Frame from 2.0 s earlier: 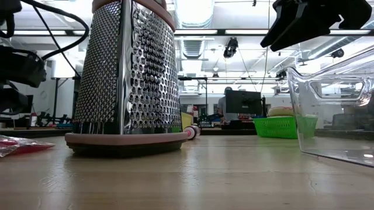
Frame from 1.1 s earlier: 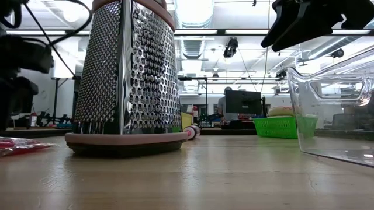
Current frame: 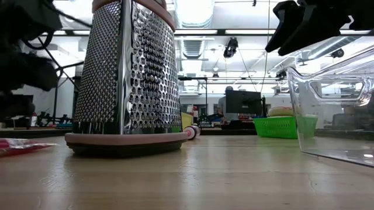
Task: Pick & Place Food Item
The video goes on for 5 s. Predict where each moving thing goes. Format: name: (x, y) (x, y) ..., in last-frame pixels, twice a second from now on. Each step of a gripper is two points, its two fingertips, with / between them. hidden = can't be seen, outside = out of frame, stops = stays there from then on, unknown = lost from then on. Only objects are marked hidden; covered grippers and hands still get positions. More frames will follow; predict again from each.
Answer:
red popcorn packet: (9, 147) (9, 146) (6, 148) (3, 148) hidden hidden hidden hidden hidden hidden (4, 117)
robot's left gripper: outside (6, 138)/outside outside outside outside outside outside outside outside outside outside
robot's right gripper: (279, 54)/(268, 51) (282, 55)/(270, 53) (283, 56)/(271, 54) (283, 56)/(270, 53) (281, 56)/(269, 53) (279, 56)/(268, 52) (278, 55)/(267, 51) (276, 51)/(266, 47) (273, 42)/(266, 38) stops

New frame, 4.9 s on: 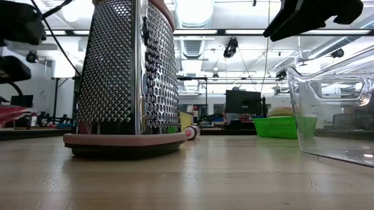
red popcorn packet: (1, 116) (16, 120) (30, 124) (35, 129) (34, 135) (33, 139) (33, 139) (37, 139) (37, 135) (41, 126) (54, 109)
metal box grater: (126, 74) (126, 74) (126, 74) (126, 74) (126, 74) (126, 74) (137, 74) (141, 73) (141, 73) stops
robot's left gripper: outside (31, 107)/(31, 107) (57, 101)/(57, 101) (61, 96)/(61, 96) (58, 97)/(57, 97) (49, 101)/(38, 100) (20, 133)/outside (26, 141)/(1, 156) (32, 145)/(25, 151) (48, 107)/(48, 107) (53, 88)/(53, 88)
robot's right gripper: (271, 40)/(265, 36) (271, 39)/(264, 36) (272, 38)/(264, 36) (252, 55)/(244, 55) (250, 71)/(241, 69) (251, 70)/(242, 68) (254, 73)/(245, 71) (255, 76)/(246, 72) stops

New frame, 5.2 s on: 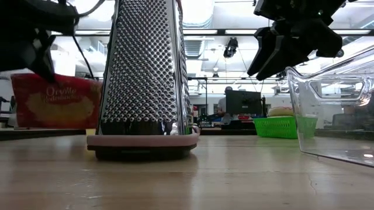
red popcorn packet: (59, 102) (73, 82) (101, 57) (149, 30) (180, 21) (188, 23) (191, 28) (193, 27) stops
robot's left gripper: (56, 79)/(56, 79) (68, 60)/(68, 60) (91, 38)/(91, 38) (132, 12)/(132, 12) (166, 6)/(166, 6) (172, 11)/(172, 11) (176, 11)/(176, 11) (179, 8)/(179, 8) (179, 8)/(179, 8) (180, 6)/(180, 7) outside/(178, 6)
robot's right gripper: (258, 79)/(249, 75) (257, 64)/(250, 61) (253, 15)/(245, 19) (241, 16)/(237, 18) (231, 15)/(229, 18) (222, 9)/(220, 14) (203, 19)/(202, 23) (195, 30)/(196, 31) (196, 30)/(196, 31) stops

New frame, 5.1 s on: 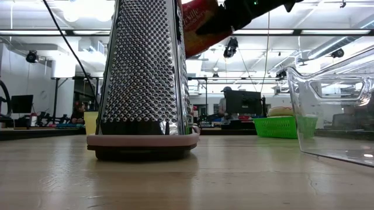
red popcorn packet: (195, 30) (218, 29) (240, 28) (280, 18) hidden hidden hidden hidden hidden hidden (365, 139)
robot's left gripper: outside/(177, 8) outside/(166, 7) (146, 4)/(150, 10) (144, 16)/(147, 23) (144, 15)/(147, 23) (144, 15)/(148, 22) stops
robot's right gripper: (198, 32)/(198, 33) (199, 34)/(199, 35) (231, 36)/(230, 36) (289, 15)/(288, 16) outside outside outside outside outside outside outside

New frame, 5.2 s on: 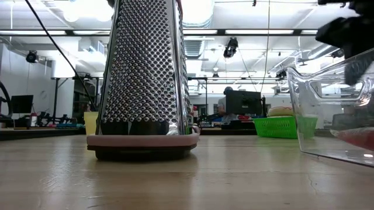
yellow plastic container: (138, 127) (138, 127) (138, 127) (138, 127) (138, 127) (138, 127) (138, 127) (138, 127) (135, 127) (131, 127) (131, 127)
robot's left gripper: (146, 14)/(150, 20) (166, 28)/(169, 27) (180, 36)/(184, 29) (209, 51)/(214, 40) (223, 82)/(235, 78) (210, 97)/(223, 98) (203, 111)/(218, 115) (191, 116)/(206, 122) (190, 124)/(206, 128) (186, 128)/(201, 131) (190, 132)/(205, 132)
robot's right gripper: outside/(354, 84) (294, 14)/(283, 16) (276, 14)/(274, 10) (283, 15)/(284, 13) (288, 8)/(289, 8) (293, 8)/(293, 8) (294, 2)/(294, 4) outside outside outside outside

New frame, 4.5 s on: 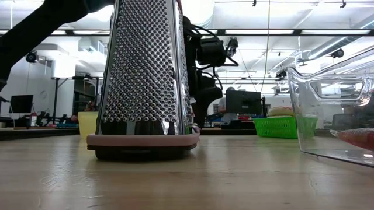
pink bottle with white label: (192, 132) (192, 132) (199, 132) (205, 133) (208, 133) (210, 132) (201, 111) (189, 85) hidden hidden hidden
yellow plastic container: (131, 127) (131, 127) (126, 127) (122, 127) stops
robot's left gripper: (186, 128)/(201, 131) (190, 132)/(205, 132) (185, 133)/(198, 134) (184, 144)/(195, 144) (195, 140)/(204, 140) (199, 139)/(202, 140) (194, 122)/(197, 123) (171, 88)/(173, 90) (150, 67)/(152, 69) (112, 83)/(114, 84) (109, 106)/(112, 108)
robot's right gripper: outside outside outside outside outside outside outside outside outside/(290, 1) stops

